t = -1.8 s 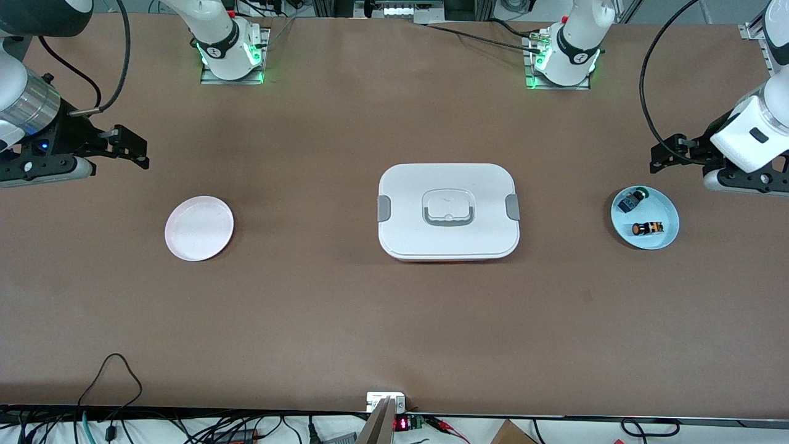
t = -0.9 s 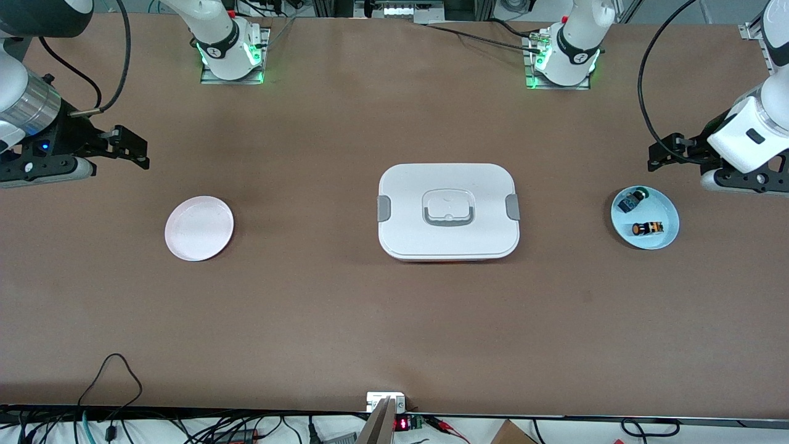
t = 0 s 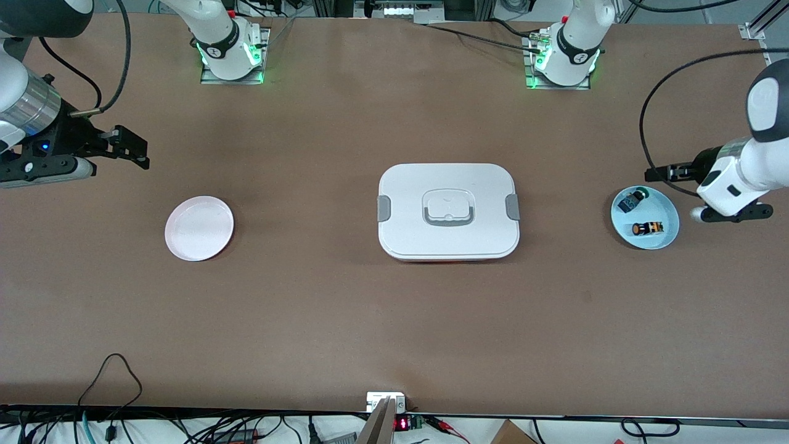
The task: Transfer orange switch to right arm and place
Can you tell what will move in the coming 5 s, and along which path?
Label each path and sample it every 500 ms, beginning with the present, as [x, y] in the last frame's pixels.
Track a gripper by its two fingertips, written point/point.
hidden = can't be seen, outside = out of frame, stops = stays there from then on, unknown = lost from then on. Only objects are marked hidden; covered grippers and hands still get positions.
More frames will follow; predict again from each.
orange and black switch: [647, 228] [647, 228] [647, 228] [647, 228] [647, 228] [647, 227] [645, 217] [626, 198] [576, 194] [513, 205] [454, 210]
robot's left gripper: [646, 178]/[685, 175] [627, 211]/[662, 207] [640, 231]/[672, 228] [632, 230]/[663, 228] [631, 228]/[660, 226] [633, 230]/[656, 229] [642, 215]/[666, 215] [614, 192]/[631, 200] [590, 186]/[592, 207] [522, 188]/[522, 222] [445, 192]/[446, 228]
robot's right gripper: [95, 170]/[144, 164] [95, 170]/[144, 164] [95, 170]/[144, 164] [95, 170]/[144, 164] [96, 169]/[144, 164] [96, 169]/[144, 163] [96, 169]/[144, 163] [96, 169]/[144, 163] [94, 169]/[142, 164] [114, 172]/[162, 163] [211, 165]/[248, 146]

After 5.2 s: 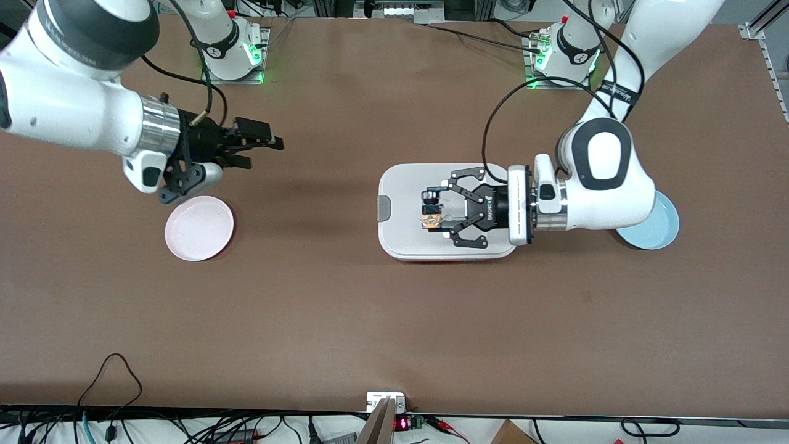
robot's left gripper: [427, 193]/[428, 228] [420, 197]/[422, 231] [417, 195]/[418, 229] stops
robot's right gripper: [247, 162]/[277, 144] [308, 170]/[318, 161] [354, 199]/[355, 201] [401, 202]/[405, 204] [410, 211]/[414, 214] [420, 212]/[426, 214] [426, 211]/[431, 212] [423, 214]/[428, 216] [419, 219]/[422, 221] stops

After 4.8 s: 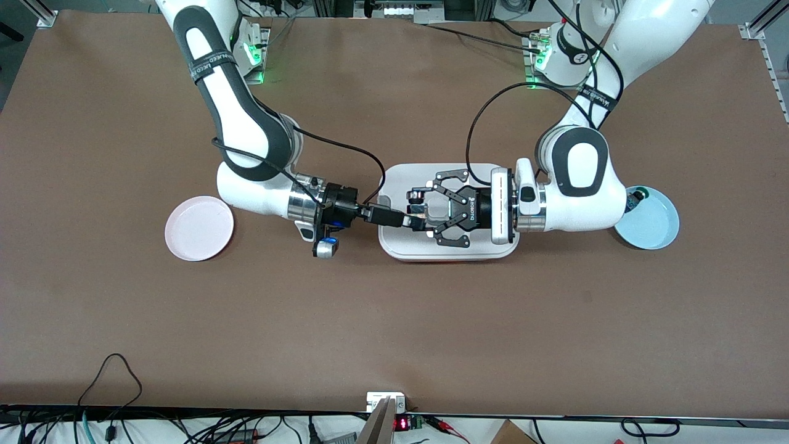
orange and black switch: [417, 208] [415, 210] [377, 212] [339, 214] [265, 208] [201, 210] [182, 232] [195, 229] [202, 227] stops
robot's left gripper: [412, 193]/[412, 227] [414, 187]/[415, 232] [417, 187]/[417, 233] [433, 164]/[431, 209] [460, 126]/[462, 172] [524, 119]/[545, 157] [608, 130]/[653, 153] [660, 145]/[711, 148] [650, 142]/[699, 145] [646, 142]/[695, 146] [643, 143]/[694, 147]
robot's right gripper: [420, 221]/[422, 222] [420, 221]/[422, 222] [408, 226]/[409, 227] [352, 228]/[353, 228] [272, 217]/[276, 215] [205, 218]/[214, 216] [177, 243]/[189, 240] [194, 242]/[205, 239] [193, 235]/[206, 233] [157, 244]/[193, 237] [112, 199]/[156, 189]

